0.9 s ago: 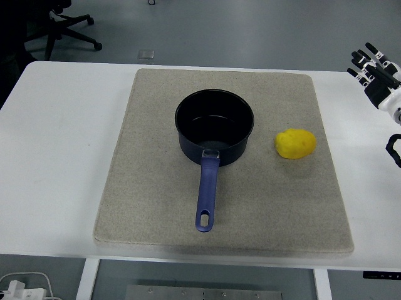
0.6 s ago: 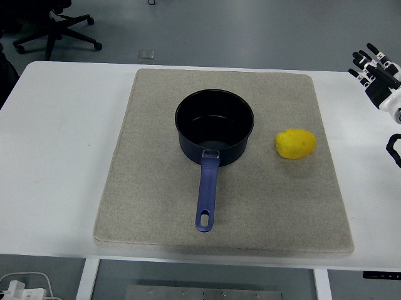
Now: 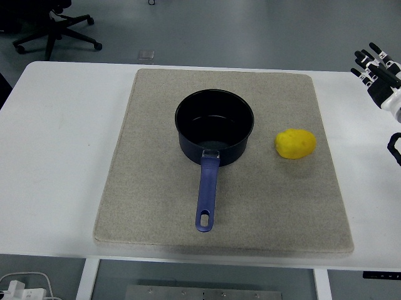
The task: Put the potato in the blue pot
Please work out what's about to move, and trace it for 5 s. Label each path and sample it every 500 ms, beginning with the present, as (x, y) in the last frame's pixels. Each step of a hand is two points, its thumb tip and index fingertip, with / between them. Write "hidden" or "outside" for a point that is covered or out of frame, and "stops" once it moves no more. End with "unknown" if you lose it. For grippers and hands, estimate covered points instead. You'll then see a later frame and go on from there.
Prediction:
yellow potato: (295, 144) (295, 144) (295, 144) (295, 144) (295, 144) (295, 144) (295, 144) (295, 144) (296, 143) (299, 142) (303, 136)
black and white robot hand: (356, 53)/(370, 44) (357, 52)/(373, 38) (361, 44)/(383, 26) (345, 59)/(361, 20) (331, 131)/(320, 84) (310, 161)/(288, 121) (298, 159)/(275, 122) (300, 162)/(278, 124) (295, 159)/(277, 134) (296, 157)/(279, 132) (300, 151)/(283, 126)

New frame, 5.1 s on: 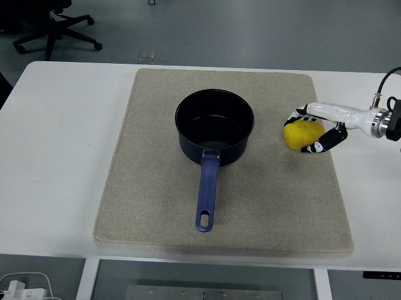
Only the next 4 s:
yellow potato: (304, 135) (320, 72) (279, 69) (225, 86) (203, 101) (203, 105) (206, 131) stops
black and white robot hand: (301, 150)/(284, 125) (315, 90)/(299, 60) (275, 87)/(257, 58) (224, 102)/(204, 74) (203, 117)/(182, 90) (204, 113)/(182, 80) (225, 102)/(205, 58) (271, 73)/(274, 34) (312, 68)/(329, 42)

